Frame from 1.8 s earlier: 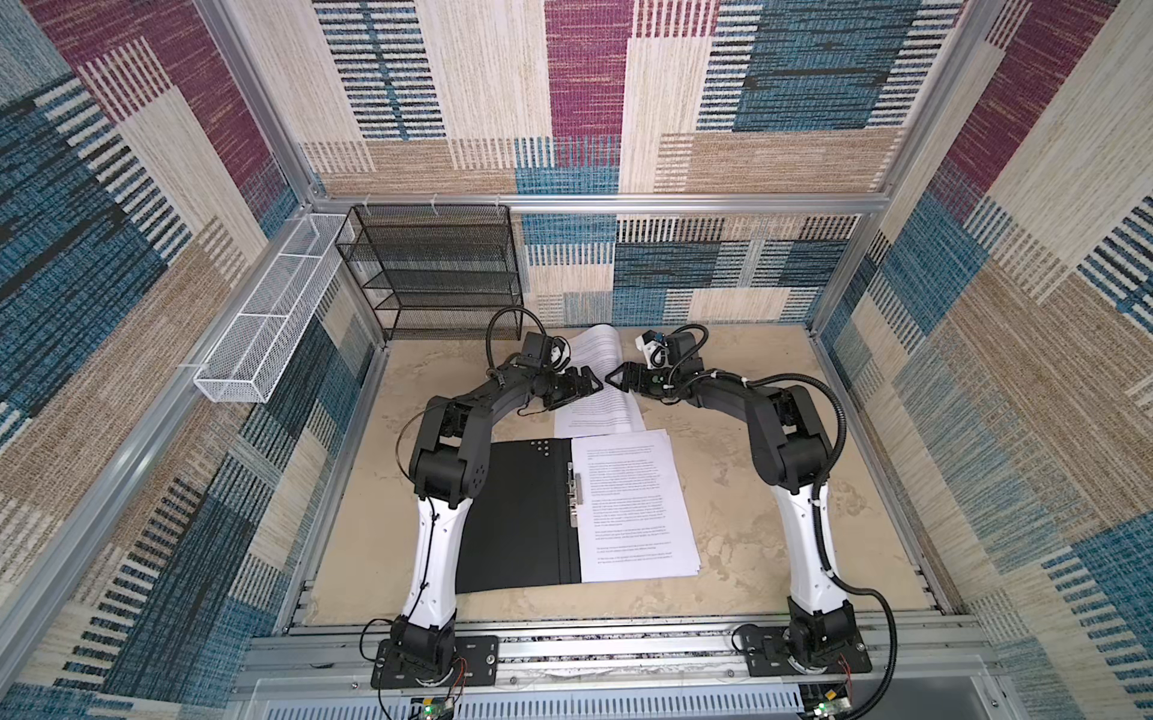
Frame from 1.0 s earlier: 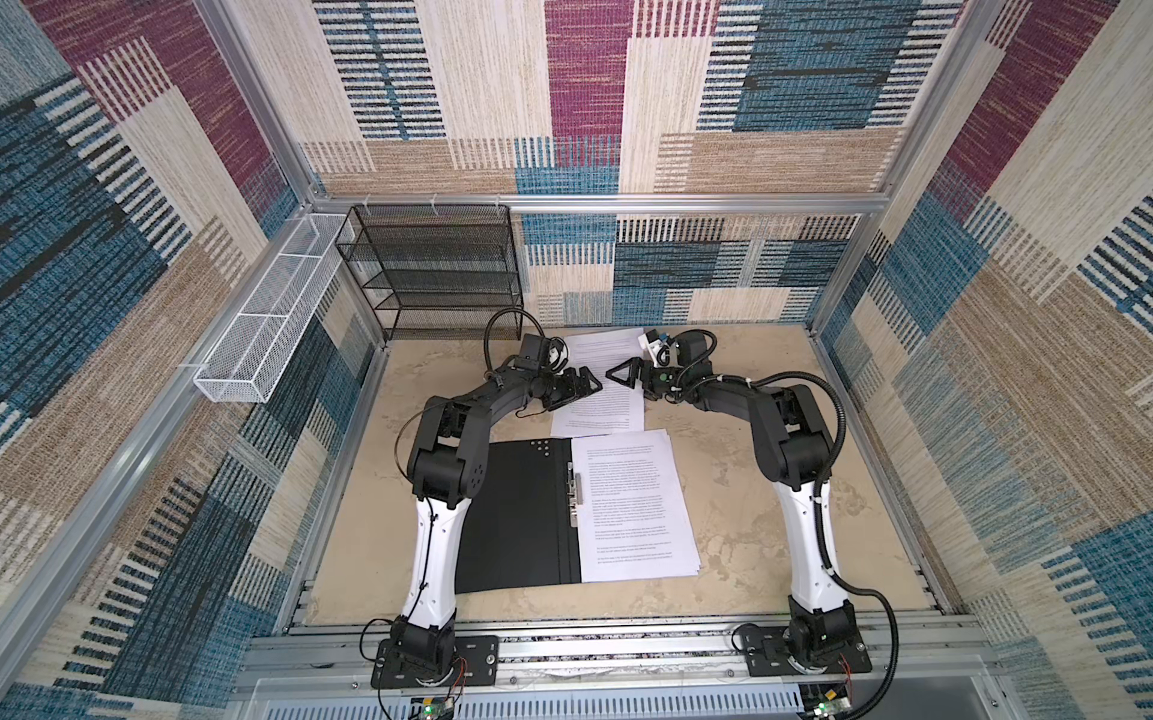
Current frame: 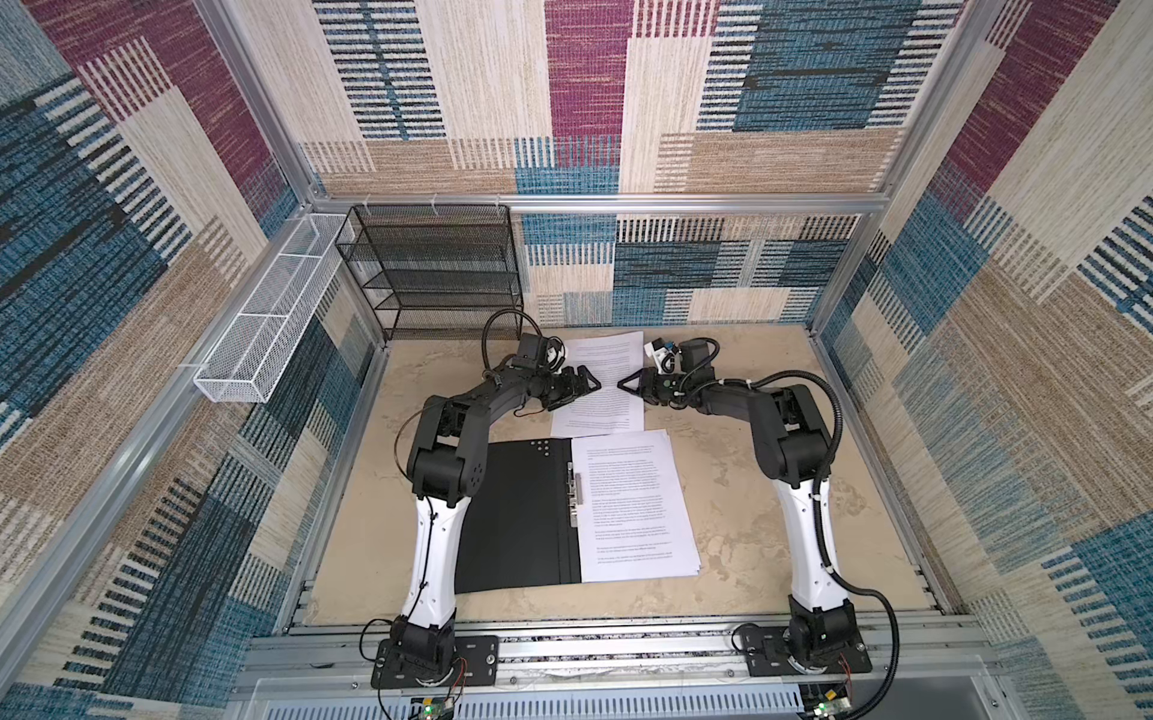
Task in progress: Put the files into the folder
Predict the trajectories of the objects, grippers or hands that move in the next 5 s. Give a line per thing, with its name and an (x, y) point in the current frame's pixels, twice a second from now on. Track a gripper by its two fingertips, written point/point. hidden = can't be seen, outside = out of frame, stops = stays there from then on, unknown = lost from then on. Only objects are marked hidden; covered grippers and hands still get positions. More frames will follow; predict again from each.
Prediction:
printed paper sheet: (600, 383) (599, 368) (603, 375) (615, 415) (627, 456) (636, 485) (640, 497) stops
robot's left gripper: (575, 400)/(600, 389) (578, 396)/(602, 382) (571, 385)/(596, 368) (534, 455)/(566, 437) (526, 489)/(555, 468) stops
robot's right gripper: (618, 383)/(625, 388) (620, 378)/(621, 379) (626, 343)/(627, 343) (636, 349)/(636, 349) (650, 424)/(650, 424) (663, 482)/(663, 482) (666, 491)/(666, 491) (661, 497)/(661, 497) stops

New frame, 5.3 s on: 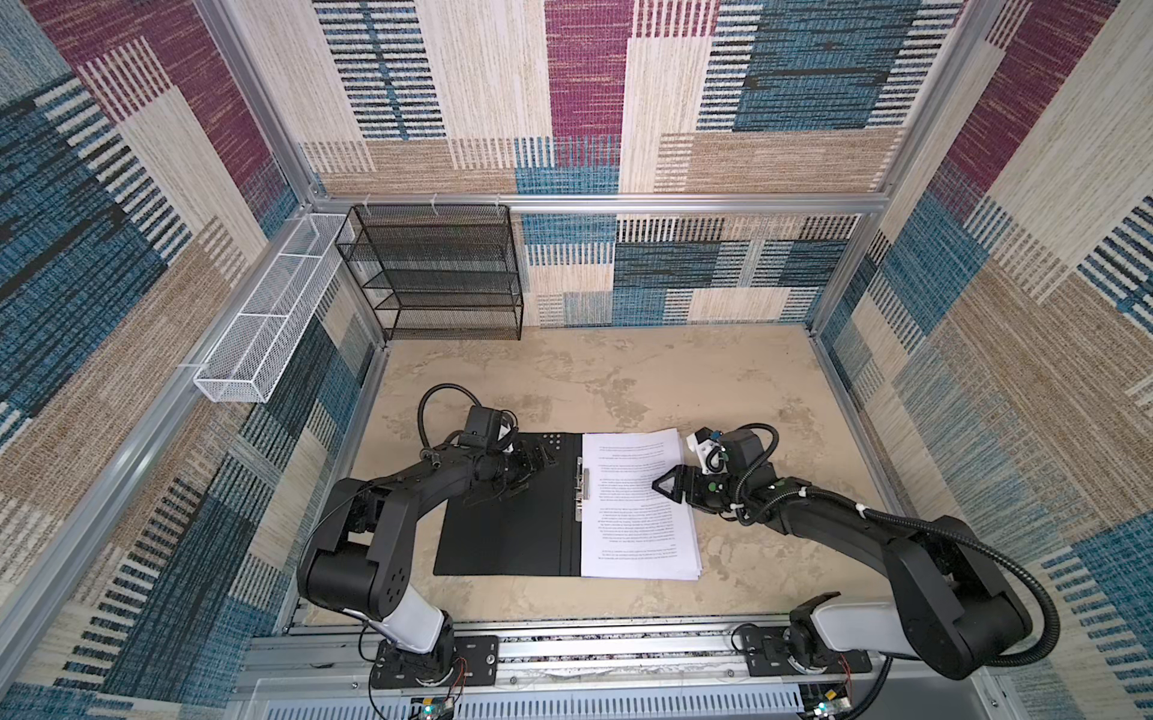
printed paper sheet: (638, 502) (638, 503) (638, 504) (651, 503) (661, 492) (668, 483) stops
black clip folder: (568, 504) (568, 504) (568, 504) (580, 504) (591, 500) (599, 495) stops
stack of printed papers: (638, 506) (638, 506) (638, 506) (651, 503) (661, 492) (668, 484) stops
robot's left gripper: (529, 484)/(557, 464) (537, 486)/(568, 469) (569, 494)/(602, 482) (591, 495)/(622, 483) (601, 490)/(630, 477) (616, 474)/(644, 460) (594, 446)/(625, 429) (602, 437)/(627, 421) (610, 439)/(631, 423) (613, 438)/(631, 420) (625, 448)/(640, 429)
robot's right gripper: (653, 486)/(675, 494) (674, 471)/(707, 486) (673, 471)/(704, 485) (674, 462)/(703, 477) (672, 443)/(700, 457) (680, 419)/(708, 435) (678, 405)/(705, 416) (659, 441)/(662, 442) (653, 463)/(654, 463) stops

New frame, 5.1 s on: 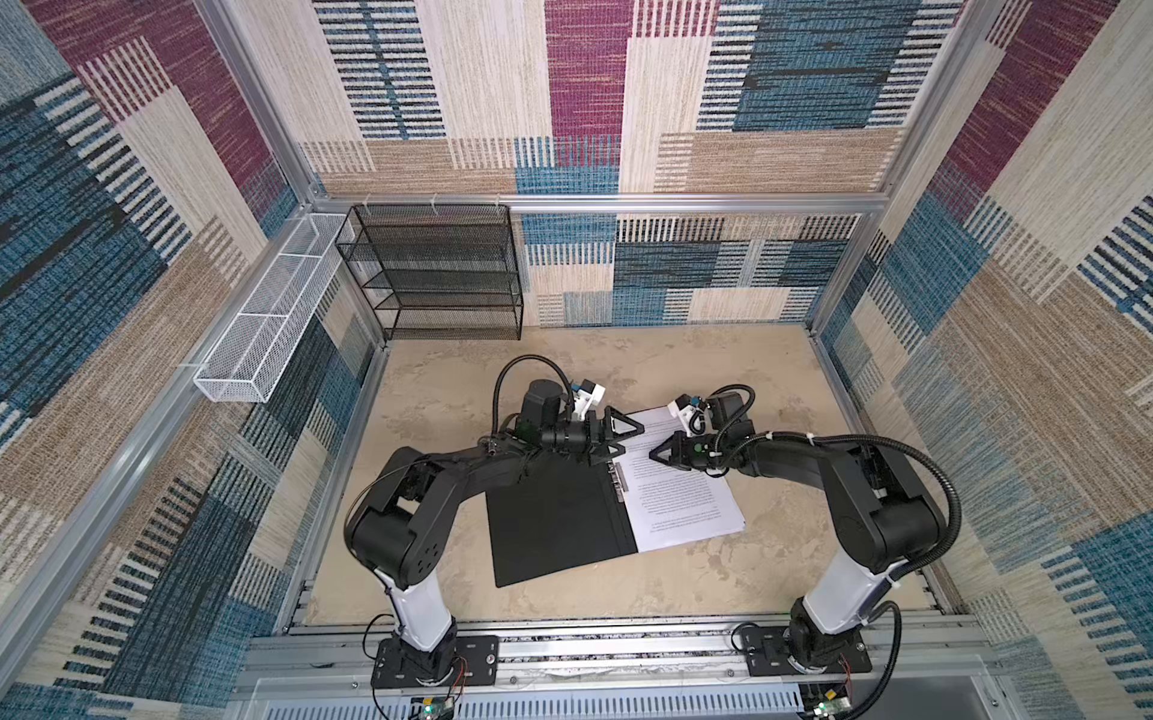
robot's left gripper: (627, 444)/(642, 428) (558, 438)/(595, 428) (585, 451)/(602, 445) (606, 455)/(617, 452) stops
robot's right gripper: (650, 455)/(650, 456) (643, 440)/(664, 447) (634, 448)/(654, 459) (629, 457)/(641, 470) (620, 462)/(629, 477) (616, 456)/(624, 469) (616, 456)/(624, 470) (615, 461)/(623, 474) stops

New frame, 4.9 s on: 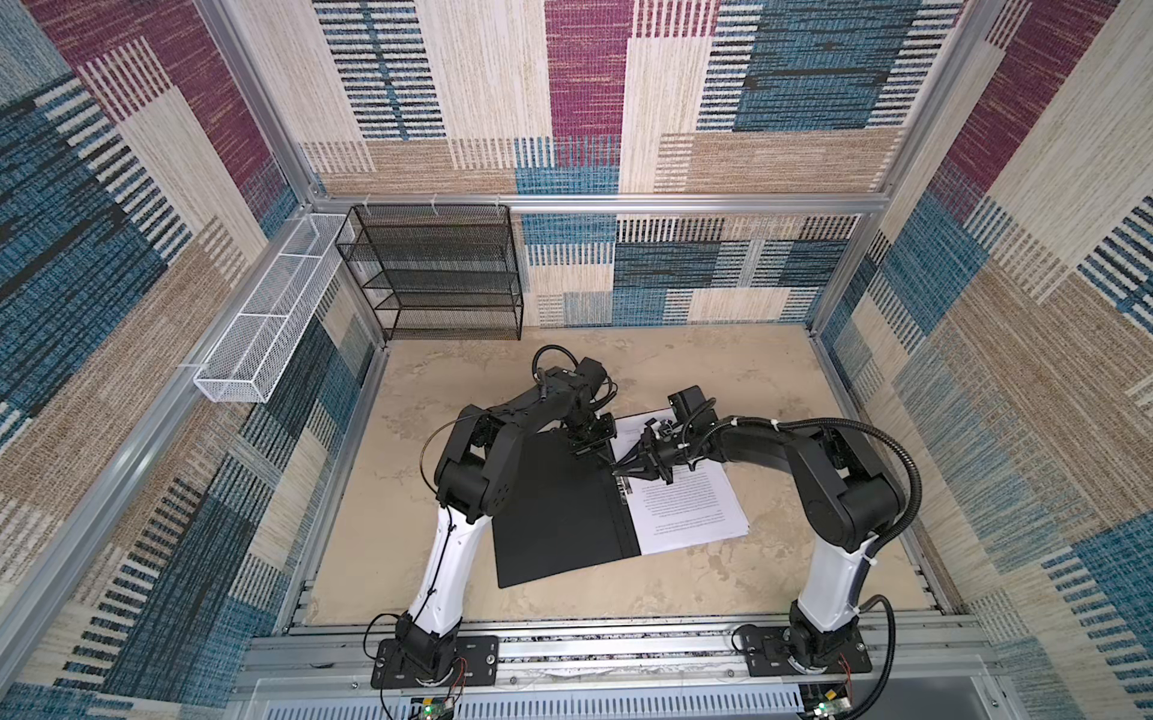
robot's right gripper: (613, 468)/(617, 473) (615, 472)/(616, 474) (618, 478)/(619, 479) (625, 486)/(626, 487) (630, 490)/(631, 491) (635, 488)/(636, 488) (637, 482)/(638, 482) (627, 455)/(639, 468) stops

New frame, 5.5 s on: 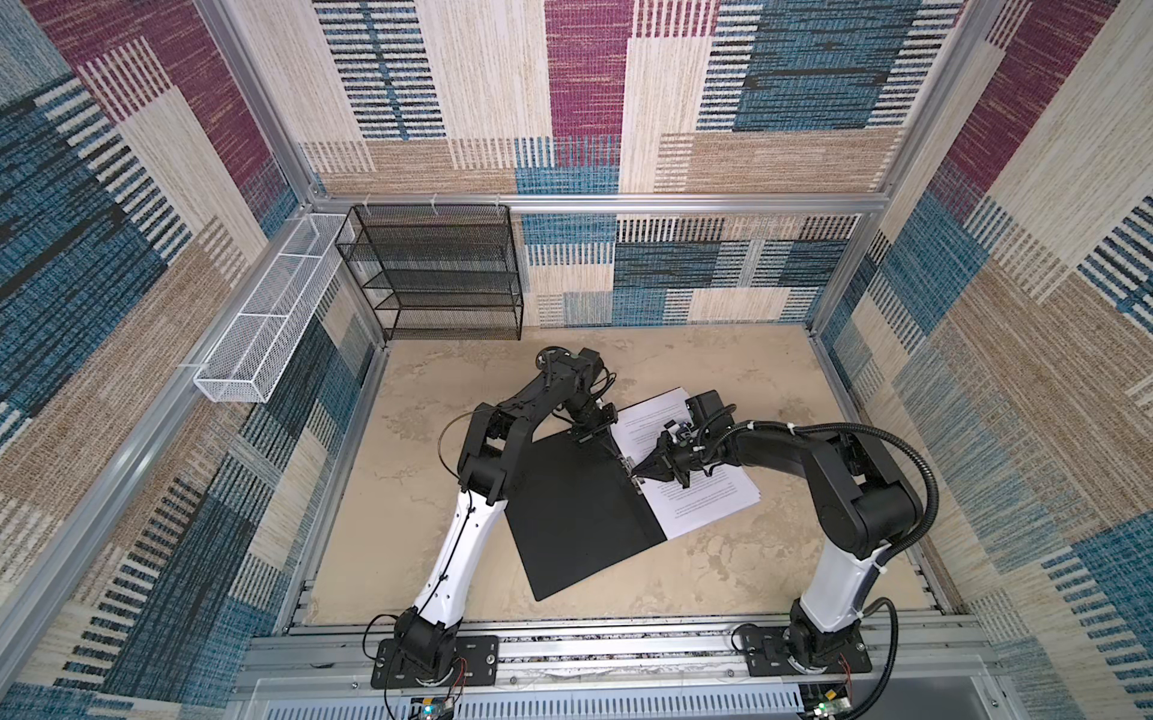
robot's right gripper: (632, 472)/(633, 473) (637, 476)/(637, 476) (641, 481)/(641, 481) (637, 481)/(638, 481) (635, 475)/(635, 476) (633, 476)/(633, 477) (632, 475)/(633, 475) (636, 476)/(636, 476) (640, 473)/(640, 473) (645, 471)/(646, 471) (655, 456)/(655, 456)

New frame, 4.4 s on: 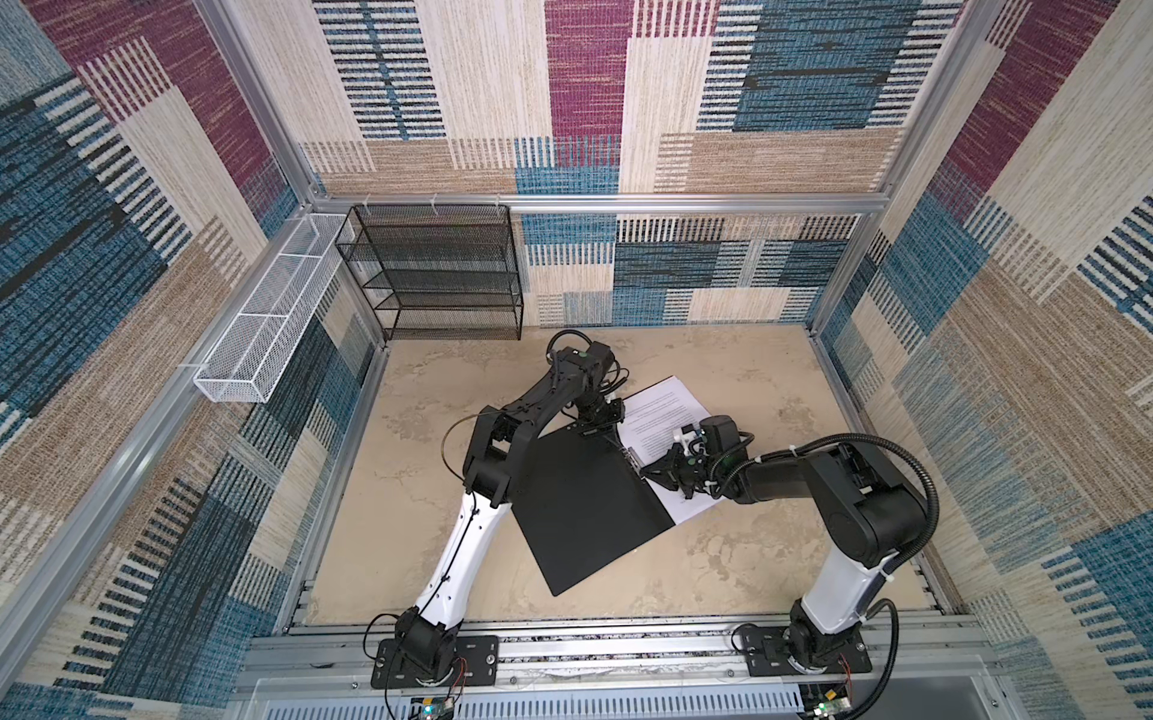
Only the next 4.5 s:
printed paper sheet: (686, 450) (688, 448) (690, 446) (690, 446) (690, 446) (690, 446) (682, 446) (671, 439) (664, 431) (650, 419)
black clip folder: (623, 477) (626, 477) (629, 477) (629, 477) (629, 477) (629, 477) (624, 481) (614, 472) (607, 463) (600, 457)
stack of printed papers: (686, 450) (688, 448) (690, 446) (690, 446) (690, 446) (690, 446) (682, 446) (671, 439) (664, 431) (650, 419)
robot's left gripper: (621, 447)/(621, 447) (622, 446)/(622, 446) (625, 446)/(625, 446) (624, 444)/(624, 444) (624, 444)/(624, 444) (623, 444)/(624, 444) (614, 429)/(632, 425) (568, 478)/(596, 472) (559, 501)/(588, 493) (555, 518)/(580, 509)
robot's right gripper: (644, 472)/(644, 473) (650, 459)/(651, 459) (648, 446)/(649, 447) (632, 426)/(645, 435) (634, 451)/(645, 458) (636, 458)/(639, 460) (639, 466)/(640, 467) (629, 456)/(629, 456) (628, 449)/(628, 450) (621, 438)/(621, 439)

